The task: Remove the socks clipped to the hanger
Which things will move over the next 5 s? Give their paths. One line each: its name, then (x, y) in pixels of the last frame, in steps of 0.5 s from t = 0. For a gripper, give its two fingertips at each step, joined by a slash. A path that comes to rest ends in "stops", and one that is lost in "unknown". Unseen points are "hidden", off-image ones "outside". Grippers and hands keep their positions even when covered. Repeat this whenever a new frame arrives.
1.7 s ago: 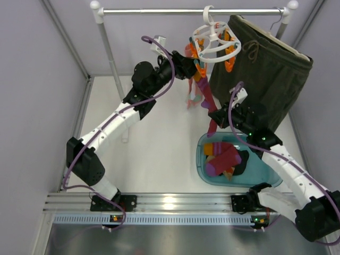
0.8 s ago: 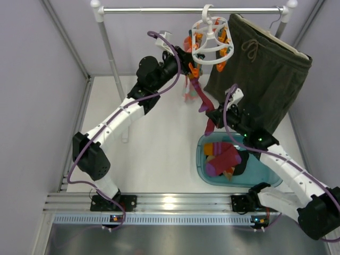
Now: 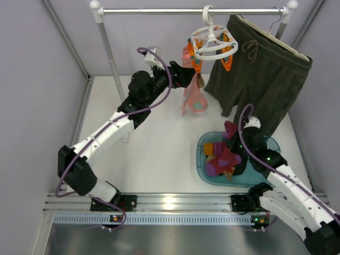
white clip hanger: (213, 44) (213, 44) (213, 44) (213, 44) (213, 44) (213, 44) (218, 44) (222, 44) (222, 44) (221, 44) (217, 44)
maroon and purple sock: (230, 144) (237, 149) (239, 160) (239, 165) stops
pink sock with green patches: (195, 89) (195, 83) (195, 85) (195, 85) (194, 85) (198, 92) (205, 97) (205, 101) (206, 100) (206, 103) (213, 122)
pink sock with green patches: (186, 80) (187, 76) (188, 77) (188, 77) (187, 77) (185, 77) (194, 85) (194, 88) stops
brown argyle sock: (200, 70) (201, 67) (200, 68) (200, 68) (200, 67) (194, 72) (201, 81) (201, 83) (202, 81) (202, 81) (199, 77)
robot's left gripper: (179, 67)/(195, 68) (159, 75)/(177, 73) (156, 78)/(174, 76) (152, 80)/(171, 79) (148, 82)/(168, 82) (163, 65)/(182, 69) (179, 58)/(196, 59) (185, 56)/(200, 56) (194, 57)/(205, 57) (201, 52)/(205, 52) (199, 52)/(207, 52)
robot's right gripper: (227, 143)/(227, 143) (238, 143)/(238, 143) (229, 145)/(245, 149) (197, 120)/(211, 117) (186, 91)/(193, 89) (194, 94)/(194, 94) (205, 103)/(205, 103) (206, 107)/(206, 107) (205, 109)/(205, 109) (202, 110)/(202, 110) (215, 119)/(215, 119)

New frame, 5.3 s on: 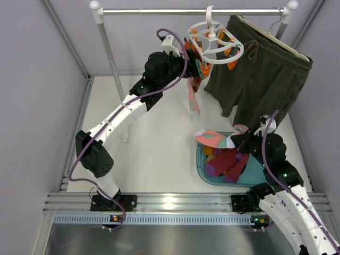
pink sock with green patches: (219, 138) (254, 145) (242, 155) (240, 164) stops
pink sock with green patches: (192, 85) (180, 80) (189, 80) (186, 77) (187, 79) (187, 79) (197, 94) (199, 101) (197, 103) (194, 105) (194, 106)
brown argyle sock: (197, 73) (194, 78) (203, 73) (198, 71) (199, 73) (199, 71) (192, 77) (196, 78) (199, 77) (199, 76) (187, 80)
robot's left gripper: (191, 61)/(207, 62) (170, 63)/(188, 63) (163, 69)/(182, 68) (155, 71)/(174, 69) (144, 79)/(163, 76) (139, 82)/(159, 81) (156, 69)/(175, 70) (171, 57)/(188, 57) (175, 57)/(187, 55) (184, 55)/(196, 54) (189, 54)/(197, 53)
robot's right gripper: (232, 136)/(232, 136) (262, 142)/(262, 142) (246, 145)/(259, 155) (231, 139)/(248, 143) (183, 111)/(198, 106) (183, 84)/(186, 83) (194, 97)/(194, 97) (199, 104)/(199, 104) (194, 106)/(194, 106) (191, 106)/(191, 106) (190, 108)/(190, 108)

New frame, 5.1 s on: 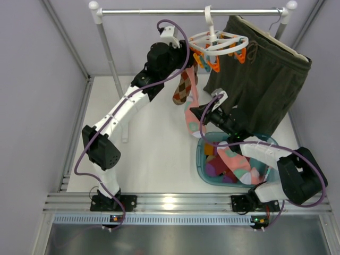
white clip hanger: (218, 45) (218, 43) (214, 42) (211, 42) (212, 43) (212, 44) (212, 44) (212, 44) (206, 41) (205, 40) (203, 41)
pink sock with green patches: (194, 106) (194, 110) (215, 132) (229, 152) (232, 160) (235, 160) stops
brown argyle sock: (185, 82) (191, 76) (192, 67) (188, 63) (187, 65) (191, 66) (190, 68) (176, 71) (168, 78) (188, 94) (212, 94)
robot's left gripper: (188, 53)/(195, 53) (189, 45)/(192, 45) (183, 54)/(199, 55) (169, 68)/(187, 67) (155, 82)/(174, 83) (162, 75)/(177, 79) (179, 62)/(191, 70) (180, 67)/(180, 67) (162, 78)/(162, 78) (193, 97)/(193, 97) (216, 95)/(216, 95)
robot's right gripper: (190, 109)/(190, 109) (188, 113)/(188, 113) (206, 121)/(206, 121) (228, 145)/(228, 145) (227, 147)/(237, 153) (220, 137)/(236, 137) (210, 141)/(222, 130) (209, 143)/(221, 130) (213, 129)/(228, 120) (215, 88)/(228, 85) (208, 66)/(220, 61)

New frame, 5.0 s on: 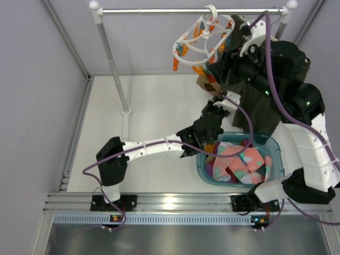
white clip hanger: (203, 41) (202, 35) (204, 37) (206, 39) (205, 40) (205, 41) stops
brown argyle sock: (212, 94) hidden hidden (225, 96) hidden hidden (215, 145) (223, 159) stops
robot's left gripper: (217, 95)/(217, 95) (222, 94)/(222, 94) (225, 92)/(225, 92) (226, 93)/(226, 93) (223, 94)/(223, 94) (211, 113)/(211, 113) (222, 134)/(222, 134) (233, 157)/(233, 157) (227, 159)/(237, 167) (197, 135)/(216, 142) (123, 128)/(143, 122)
robot's right gripper: (208, 66)/(220, 61) (194, 76)/(207, 70) (199, 77)/(215, 71) (199, 72)/(214, 67) (206, 67)/(209, 66) (196, 71)/(211, 67) (202, 97)/(226, 89) (230, 114)/(252, 108) (230, 121)/(253, 117) (238, 119)/(260, 120) (249, 128)/(272, 130)

